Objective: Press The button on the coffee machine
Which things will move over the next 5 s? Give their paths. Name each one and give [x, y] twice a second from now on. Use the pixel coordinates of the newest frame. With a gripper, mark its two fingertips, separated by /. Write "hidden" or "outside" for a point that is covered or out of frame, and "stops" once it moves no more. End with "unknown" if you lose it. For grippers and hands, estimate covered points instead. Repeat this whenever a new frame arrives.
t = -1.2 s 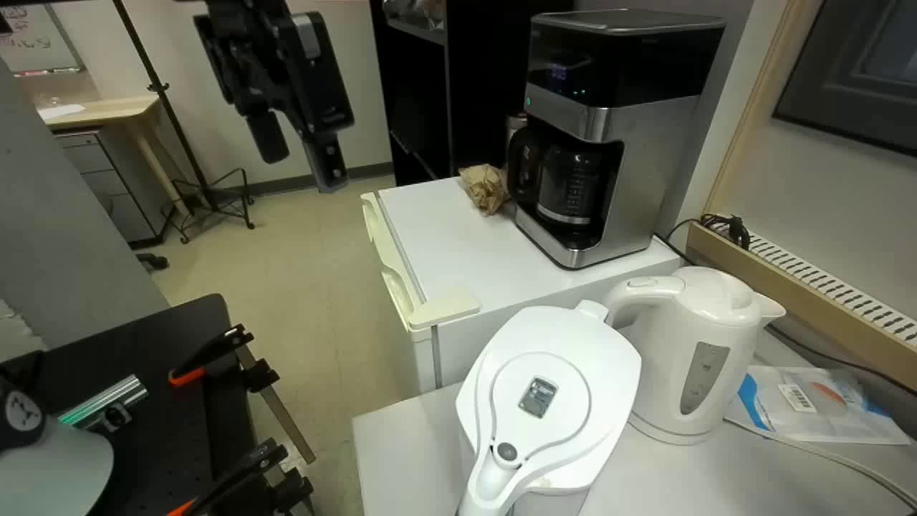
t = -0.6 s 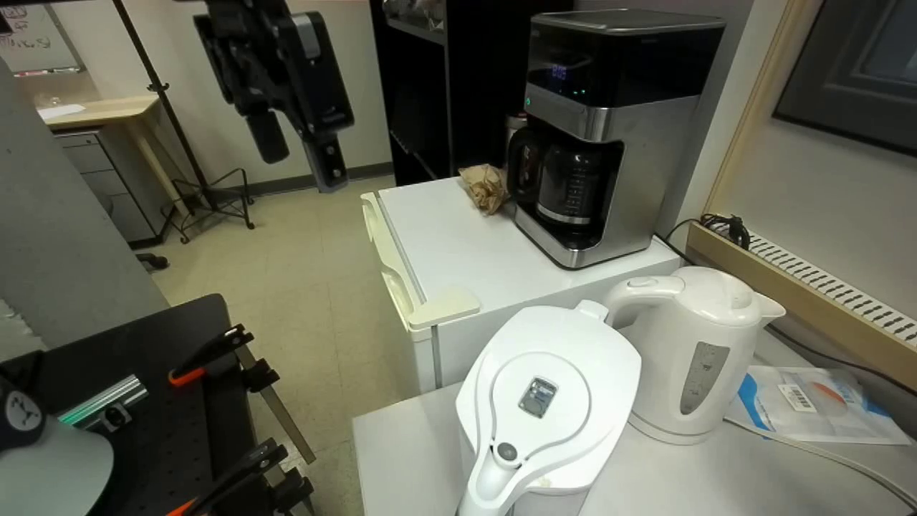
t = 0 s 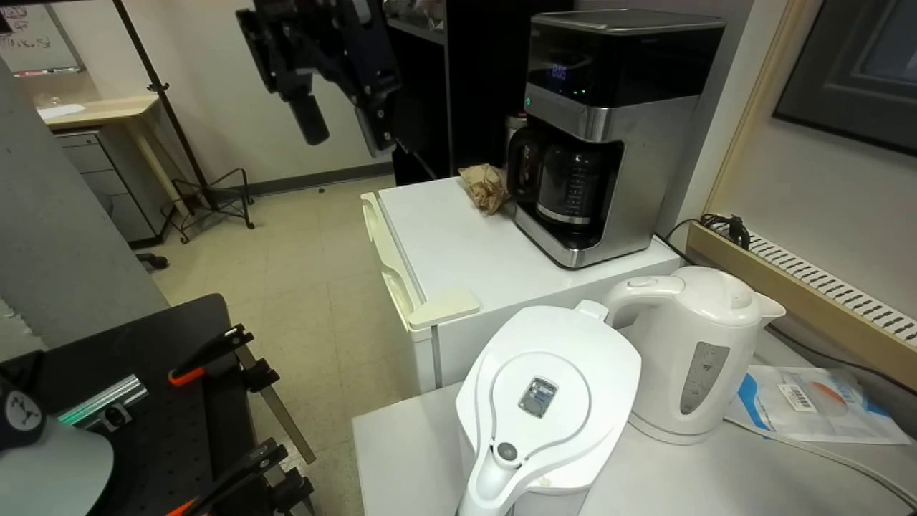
gripper: [385, 155]/[325, 146] [435, 125]/[384, 130] [462, 120]/[448, 123] [492, 120]/[491, 120] [525, 113]/[524, 114] [545, 113]/[544, 113] [560, 112]/[559, 112] [567, 113]/[566, 114] [566, 108]/[565, 109] [563, 113]/[561, 113] [529, 128]/[527, 129]

